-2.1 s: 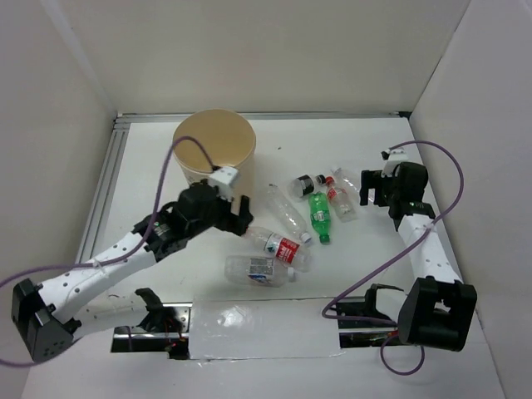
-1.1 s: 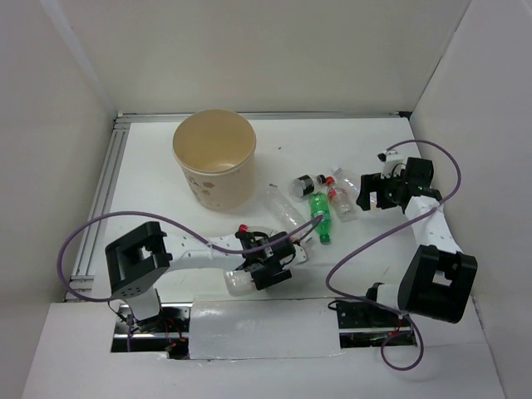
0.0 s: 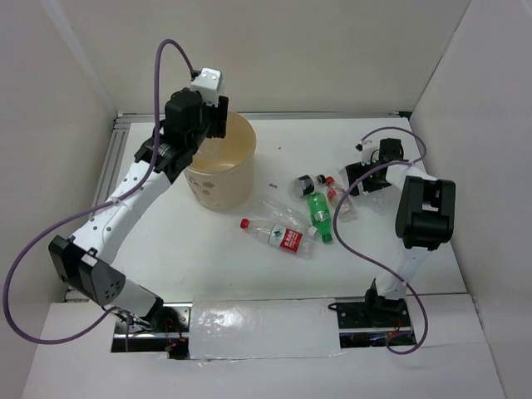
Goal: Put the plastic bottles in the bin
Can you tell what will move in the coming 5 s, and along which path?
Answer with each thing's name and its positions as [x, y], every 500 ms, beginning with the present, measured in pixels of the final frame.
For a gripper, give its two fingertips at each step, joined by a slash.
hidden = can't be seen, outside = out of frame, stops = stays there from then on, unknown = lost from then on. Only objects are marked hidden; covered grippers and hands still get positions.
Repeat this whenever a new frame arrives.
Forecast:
wide clear bottle with dark label: [209, 143] hidden hidden [221, 166] [221, 166] hidden hidden hidden hidden hidden hidden
clear bottle with blue-white cap: [362, 187] [362, 187] [328, 125] [235, 101] [209, 143] [207, 151] [205, 158] [205, 158] [205, 158] hidden hidden
large bottle with red cap and red-white label: [278, 237] [278, 237] [278, 237] [278, 237] [278, 237] [281, 241] [284, 232] [250, 174] [198, 111] [215, 139] [209, 142]
small bottle with red cap: [339, 199] [339, 199] [339, 199] [339, 199] [339, 199] [339, 199] [339, 199] [339, 199] [339, 199] [339, 189] [306, 151]
robot's left gripper: [203, 111]/[224, 116] [221, 126]/[251, 137] [232, 222]/[257, 222] [241, 244]/[257, 228] [256, 247]/[271, 226] [276, 247]/[288, 232] [288, 247]/[302, 245] [231, 130]/[247, 128] [185, 116]/[215, 111] [244, 153]/[276, 163] [252, 240]/[278, 249]
robot's right gripper: [350, 193]/[372, 187] [352, 193]/[370, 187] [321, 118]/[337, 104] [218, 114]/[226, 94] [216, 123]/[226, 102] [323, 142]/[341, 127] [342, 169]/[360, 162] [337, 181]/[355, 178] [328, 188]/[348, 187] [331, 198]/[346, 197] [300, 126]/[313, 115]

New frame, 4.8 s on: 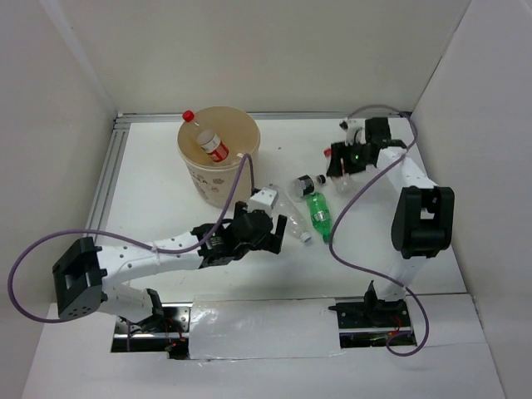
large bottle with red cap and red-white label: [209, 142] [209, 142] [210, 141] [208, 145] [207, 146] hidden [217, 145] [217, 145] [217, 145] [219, 144] [221, 143]
small bottle with red cap: [338, 170] [248, 115] [230, 156] [227, 158] stops
slim clear bottle with white cap: [288, 214] [288, 214] [288, 214] [286, 209] [286, 183] hidden hidden hidden hidden hidden hidden
green bottle: [320, 216] [320, 216] [320, 216] [321, 216] [321, 216] [321, 216] [321, 216] [309, 187] [270, 87] [213, 128] [198, 146]
robot's left gripper: [255, 225]/[282, 234] [253, 253]/[278, 262] [280, 227]/[307, 232] [271, 227]/[296, 224] [285, 231]/[301, 233] [221, 133]/[239, 128] [207, 136]/[238, 131] [236, 232]/[259, 244] [239, 260]/[262, 270] stops
robot's right gripper: [327, 174]/[341, 171] [233, 107]/[242, 90] [233, 120]/[249, 102] [340, 157]/[361, 152] [334, 183]/[353, 178] [326, 194]/[345, 189] [314, 209]/[334, 204] [308, 213]/[320, 209] [255, 93]/[262, 75] [224, 119]/[234, 99] [303, 165]/[308, 143]

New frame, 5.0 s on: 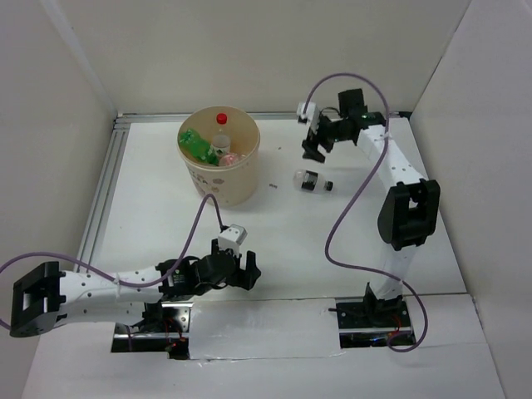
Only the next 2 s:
small bottle with black cap and label: [313, 180] [312, 180] [309, 169] [276, 136] [239, 144]
robot's left gripper: [238, 262]/[260, 272] [238, 263]/[260, 273] [238, 264]/[260, 273] [240, 262]/[262, 272] [243, 253]/[267, 264]
robot's right gripper: [303, 157]/[308, 135] [307, 188]/[311, 166] [305, 185]/[307, 174] [237, 116]/[242, 97] [237, 121]/[254, 100]

